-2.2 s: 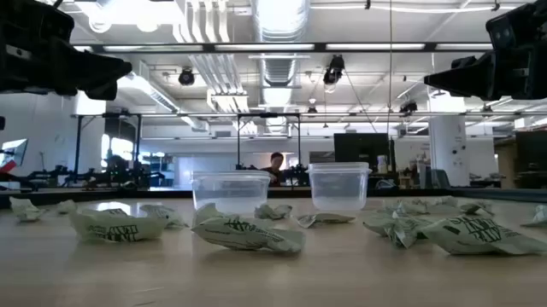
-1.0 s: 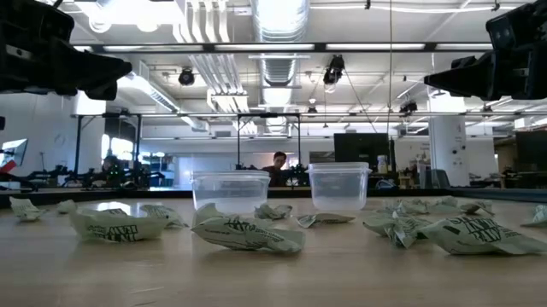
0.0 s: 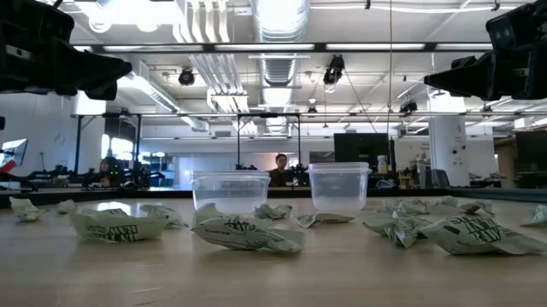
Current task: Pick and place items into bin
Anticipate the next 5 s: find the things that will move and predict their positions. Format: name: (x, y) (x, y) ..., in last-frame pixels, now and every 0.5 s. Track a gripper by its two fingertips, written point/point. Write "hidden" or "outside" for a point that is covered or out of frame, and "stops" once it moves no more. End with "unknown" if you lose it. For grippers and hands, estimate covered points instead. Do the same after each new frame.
robot's left gripper: (130, 80)/(124, 79) (130, 80)/(124, 79) (131, 61)/(126, 59) (132, 56)/(127, 54) (135, 39)/(131, 36) (141, 45)/(138, 43) (168, 81)/(165, 80) (124, 132)/(120, 131) (96, 154)/(92, 153) (68, 184)/(63, 185) (75, 194)/(68, 195)
robot's right gripper: (428, 82)/(425, 83) (428, 82)/(425, 83) (427, 82)/(424, 82) (427, 80)/(424, 84) (429, 82)/(426, 86) (429, 84)/(426, 86) (435, 65)/(431, 67) (434, 72)/(430, 75) (425, 79)/(421, 81) (422, 88)/(418, 91) (422, 88)/(418, 90)

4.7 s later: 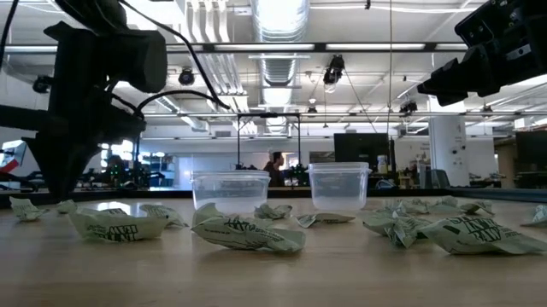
small crumpled pale green packet: (66, 207) (70, 207) (71, 210) (79, 203) (101, 182) (187, 137) (231, 168) (231, 201) stops
robot's left gripper: (64, 191)/(57, 192) (77, 194)/(70, 196) (83, 202)/(75, 204) (76, 204)/(67, 206) (80, 195)/(80, 195) (194, 128)/(194, 128) (232, 153)/(232, 153) (242, 142)/(237, 146) (231, 134)/(228, 136) stops
robot's right gripper: (422, 88)/(419, 90) (422, 88)/(418, 90) (422, 88)/(419, 90) (422, 88)/(419, 90) (422, 88)/(418, 90) (422, 88)/(418, 90) (423, 88)/(419, 91) (437, 85)/(431, 88) (451, 150)/(445, 152) (438, 184)/(432, 183) (449, 199)/(437, 195)

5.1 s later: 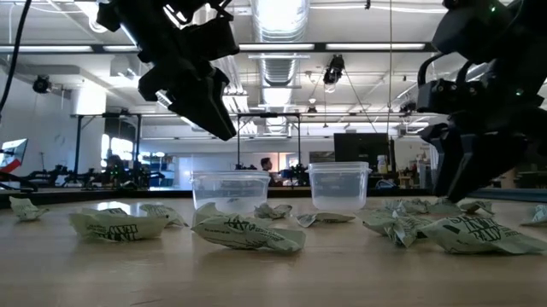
crumpled pale green packet: (444, 206) (449, 204) (397, 153) (356, 135) (345, 141) (338, 186) (338, 198) stops
robot's left gripper: (230, 134)/(226, 136) (230, 134)/(226, 136) (231, 133)/(227, 135) (233, 132)/(229, 134) (233, 132)/(229, 134) (232, 132)/(227, 135) (247, 99)/(239, 100) (283, 143)/(274, 150) (278, 174)/(268, 185) (279, 167)/(268, 177) (182, 144)/(170, 153)
robot's right gripper: (451, 201)/(439, 197) (453, 203)/(452, 203) (409, 156)/(409, 156) (357, 134)/(357, 134) (348, 137)/(348, 137) (347, 132)/(345, 125) (372, 108)/(367, 102) (379, 109)/(374, 105) (381, 113)/(377, 109) stops

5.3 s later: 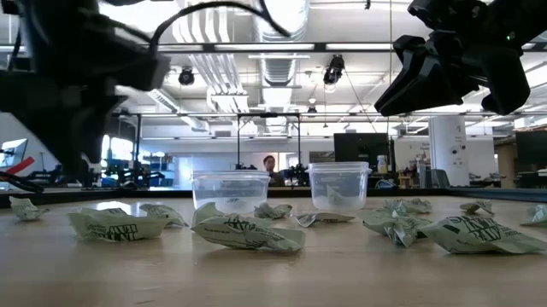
crumpled pale green packet: (27, 210) (27, 210) (29, 210) (55, 195) (87, 176) (233, 119) (234, 199) stops
robot's left gripper: (92, 159)/(77, 168) (43, 178)/(20, 186) (41, 198)/(18, 206) (32, 207)/(22, 211) (96, 169)/(96, 169) (229, 117)/(229, 117) (235, 143)/(234, 147) (236, 127)/(233, 133) (234, 111)/(230, 116) stops
robot's right gripper: (381, 113)/(377, 110) (381, 113)/(377, 110) (381, 113)/(377, 110) (381, 113)/(377, 110) (380, 112)/(377, 109) (381, 113)/(377, 109) (381, 113)/(377, 110) (421, 146)/(414, 144) (467, 180)/(462, 179) (479, 195)/(471, 194) (493, 210)/(479, 207)

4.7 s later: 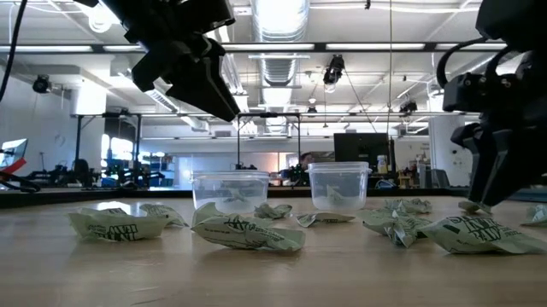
crumpled pale green packet: (475, 208) (478, 203) (455, 178) (387, 126) (348, 127) (341, 147) (343, 189) (344, 200) stops
robot's left gripper: (233, 112)/(230, 117) (233, 112)/(229, 117) (233, 112)/(229, 117) (234, 112)/(230, 117) (234, 112)/(230, 117) (233, 112)/(229, 117) (232, 114)/(228, 119) (205, 107)/(198, 109) (165, 103)/(141, 102) (142, 190)/(108, 204) (140, 203)/(106, 219)
robot's right gripper: (486, 203)/(474, 201) (491, 211)/(482, 209) (465, 187)/(465, 187) (370, 110)/(370, 110) (343, 141)/(343, 140) (342, 149)/(342, 148) (345, 151)/(341, 146) (370, 116)/(365, 114) (384, 104)/(379, 103) (385, 106)/(380, 106) (387, 110)/(382, 109)

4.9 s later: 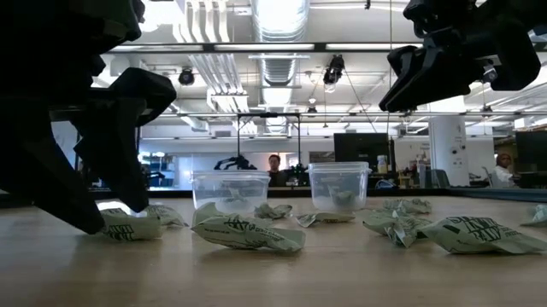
pale green packet with black lettering: (118, 227) (118, 227) (123, 220) (188, 117) (230, 123) (246, 144) (234, 160) (227, 191) (226, 197) stops
robot's left gripper: (140, 202)/(105, 218) (136, 215)/(105, 231) (124, 222)/(115, 226) (190, 126)/(189, 126) (234, 106)/(234, 106) (241, 146)/(241, 146) (228, 153)/(227, 156) (236, 125)/(234, 133) (220, 102)/(218, 107) (219, 95)/(216, 100) (219, 95)/(216, 100)
robot's right gripper: (387, 110)/(382, 109) (387, 110)/(383, 109) (387, 110)/(383, 110) (387, 110)/(383, 110) (387, 111)/(383, 110) (388, 112)/(384, 111) (388, 112)/(384, 112) (427, 138)/(421, 139) (429, 171)/(420, 169) (420, 199)/(409, 192) (427, 208)/(418, 204)

